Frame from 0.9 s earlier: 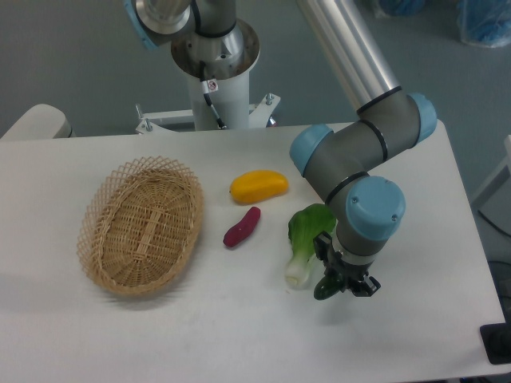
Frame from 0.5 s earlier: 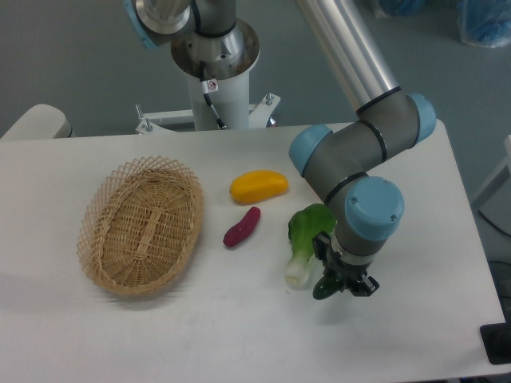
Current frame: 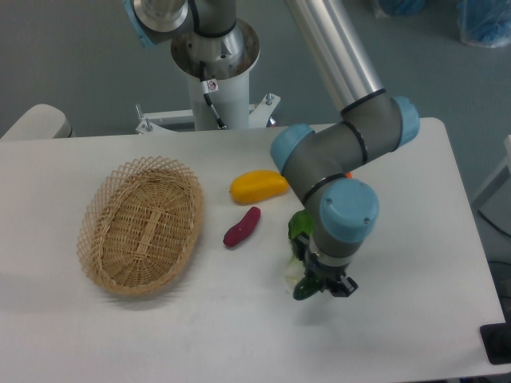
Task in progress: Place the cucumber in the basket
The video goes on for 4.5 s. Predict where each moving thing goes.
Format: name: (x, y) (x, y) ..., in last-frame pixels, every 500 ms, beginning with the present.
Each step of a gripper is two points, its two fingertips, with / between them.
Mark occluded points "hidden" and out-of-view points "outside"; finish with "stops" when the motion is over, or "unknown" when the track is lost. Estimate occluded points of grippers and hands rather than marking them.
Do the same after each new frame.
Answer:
dark green cucumber: (323, 271) (265, 251) (211, 233) (172, 221) (155, 226) (153, 231) stops
gripper: (326, 287)/(317, 278) (265, 276)/(257, 266) (200, 245)/(194, 235) (154, 229)/(148, 219) (146, 241)/(136, 226) (153, 252)/(130, 218) (205, 273)/(177, 239) (280, 288)/(249, 253) (334, 301)/(304, 263) (350, 306)/(322, 268)

